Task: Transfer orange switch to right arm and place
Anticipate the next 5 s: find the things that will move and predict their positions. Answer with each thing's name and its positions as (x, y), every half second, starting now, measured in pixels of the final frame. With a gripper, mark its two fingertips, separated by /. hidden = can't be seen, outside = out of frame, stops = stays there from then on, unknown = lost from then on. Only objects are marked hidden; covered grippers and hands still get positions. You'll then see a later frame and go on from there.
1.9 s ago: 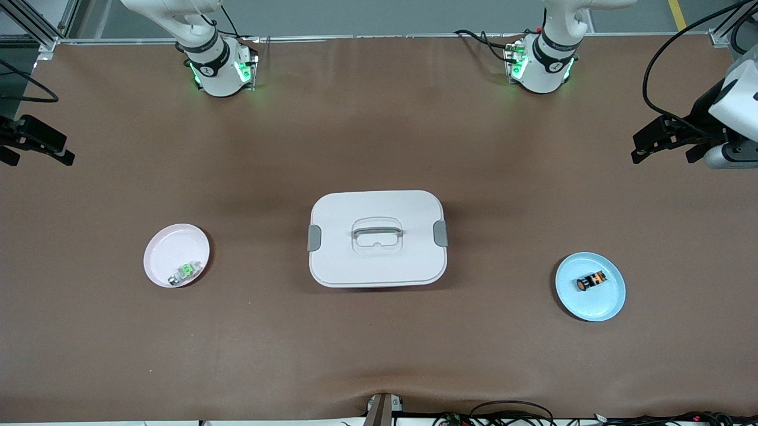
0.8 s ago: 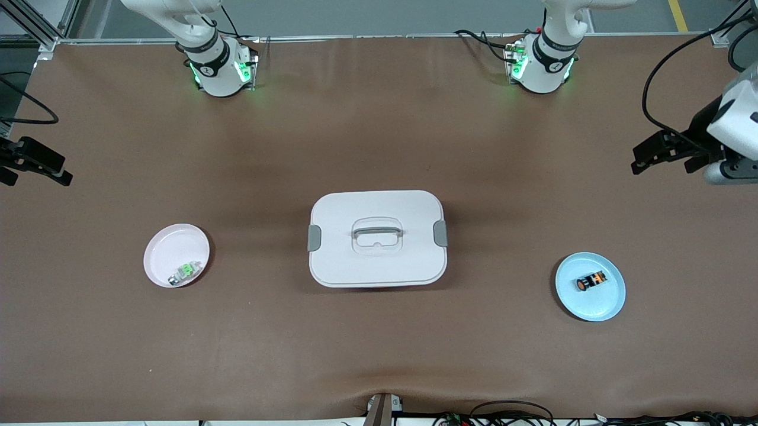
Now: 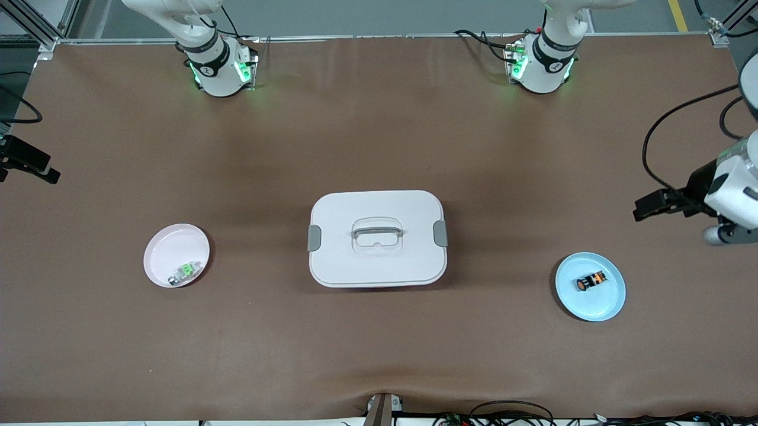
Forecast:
robot's left gripper: (637, 217)/(682, 213) (617, 246)/(658, 242) (603, 261)/(642, 256) (596, 270)/(632, 262) (588, 275)/(620, 266) (584, 281)/(615, 271) (581, 287)/(610, 273) (580, 290)/(609, 276) (578, 286)/(606, 273) stops
robot's right gripper: (7, 177)/(56, 179) (4, 177)/(52, 179) (1, 176)/(49, 179) outside/(48, 177) (5, 170)/(60, 172) (11, 160)/(63, 165) (15, 160)/(65, 165) (11, 166)/(61, 171) stops

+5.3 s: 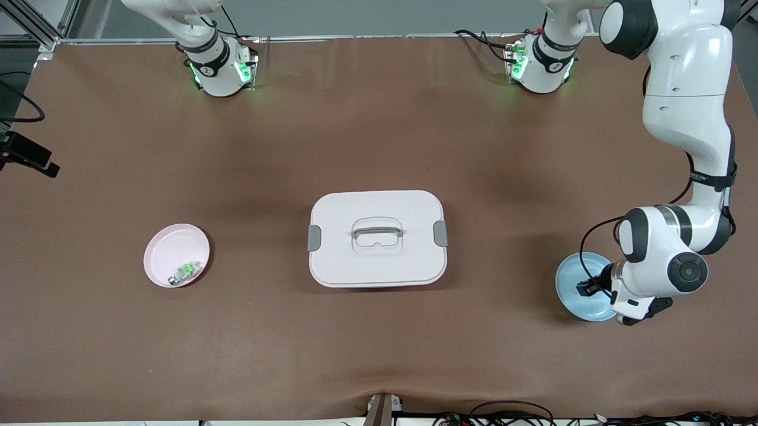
orange and black switch: (592, 282) (590, 275) (543, 251) (495, 227) (440, 204) (389, 191) (352, 172) (322, 145) (309, 145) (309, 148) (303, 150)
robot's left gripper: (582, 287)/(602, 276) (578, 283)/(596, 266) (551, 271)/(562, 247) (484, 245)/(492, 217) (432, 221)/(439, 192) (384, 215)/(385, 183) (347, 194)/(346, 163) (316, 166)/(319, 137) (303, 166)/(307, 138) (304, 170)/(307, 142) (300, 175)/(303, 147)
robot's right gripper: (5, 166)/(55, 172) (5, 166)/(55, 172) (6, 166)/(56, 172) (4, 167)/(54, 173) (6, 185)/(55, 191) (27, 199)/(73, 205) (47, 214)/(90, 220) (99, 212)/(131, 213) (124, 208)/(146, 204) (159, 188)/(184, 174) (189, 181)/(211, 164)

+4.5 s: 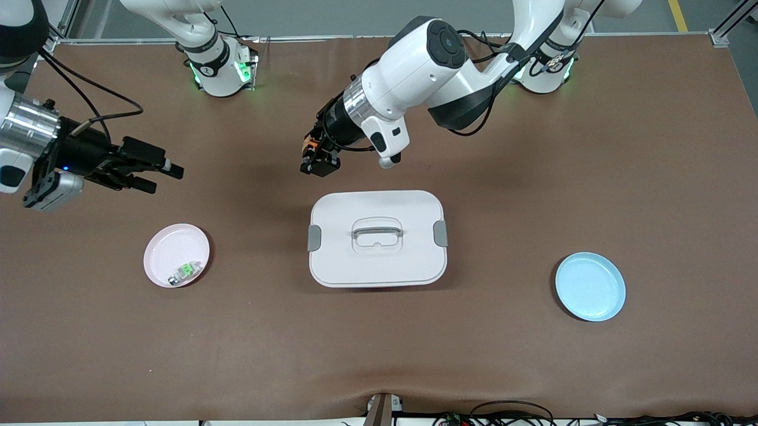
orange and black switch: (309, 148) (303, 150) (297, 153) (297, 153) (297, 154) (297, 154) (297, 154) (297, 154) (297, 155) (296, 158) (289, 168)
robot's right gripper: (157, 188)/(183, 175) (187, 181)/(209, 165) (246, 179)/(271, 160) (261, 178)/(286, 158) (289, 170)/(313, 153) (291, 169)/(316, 152) (288, 168)/(313, 150) (292, 166)/(313, 151) (301, 163)/(313, 155) (301, 163)/(313, 155) (292, 168)/(305, 159)

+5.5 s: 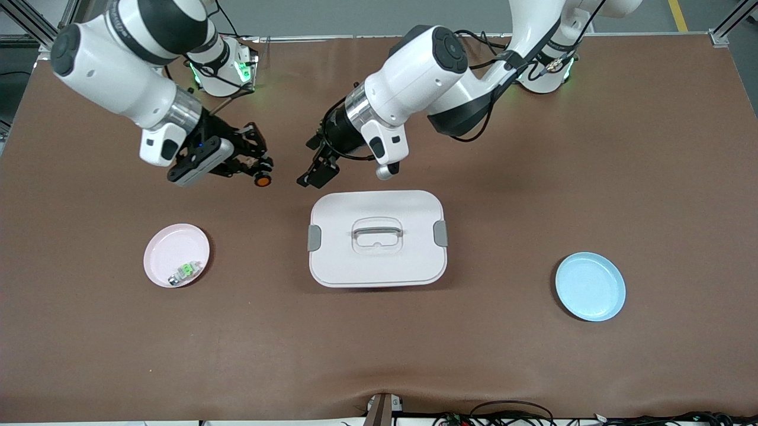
orange and black switch: (261, 174) (196, 189) (178, 209) (159, 228) (162, 237) (167, 241) (171, 243) (176, 241) stops
robot's left gripper: (301, 182)/(309, 148) (335, 179)/(355, 149) (399, 180)/(427, 154) (461, 177)/(493, 156) (519, 185)/(555, 169) (581, 197)/(619, 182) (630, 200)/(666, 187) (663, 197)/(700, 187) (662, 178)/(704, 168) (659, 136)/(703, 128) (651, 117)/(696, 111)
robot's right gripper: (257, 174)/(271, 164) (191, 192)/(204, 180) (161, 211)/(172, 197) (147, 237)/(155, 223) (153, 246)/(160, 233) (159, 249)/(166, 237) (163, 251)/(169, 238) (170, 249)/(175, 236) (174, 248)/(178, 236) (169, 254)/(179, 225) (155, 260)/(168, 229)

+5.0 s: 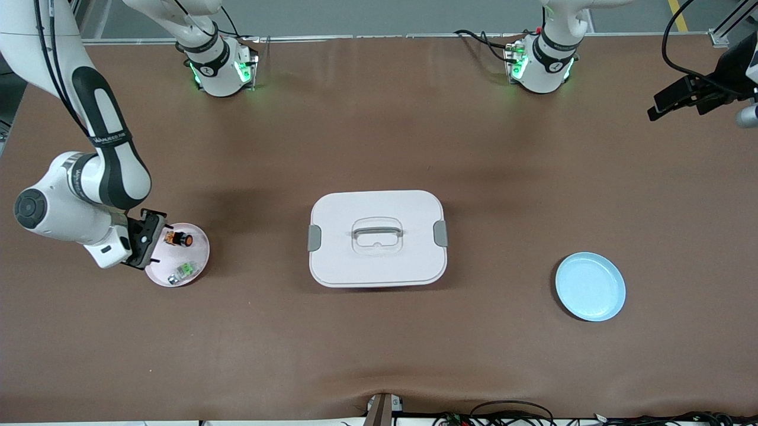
robot's left gripper: (650, 117)/(695, 111) (636, 110)/(684, 106) (644, 137)/(694, 134) (650, 165)/(703, 164) (654, 176)/(706, 176) (647, 172)/(698, 171) (643, 177)/(694, 177) (637, 173)/(686, 173) stops
robot's right gripper: (156, 259)/(169, 228) (126, 273)/(145, 242) (93, 277)/(123, 248) (68, 276)/(107, 257) (15, 277)/(64, 265) outside/(44, 265) (6, 241)/(51, 242) outside/(40, 208) outside/(31, 182) (8, 178)/(56, 178) outside/(47, 173)

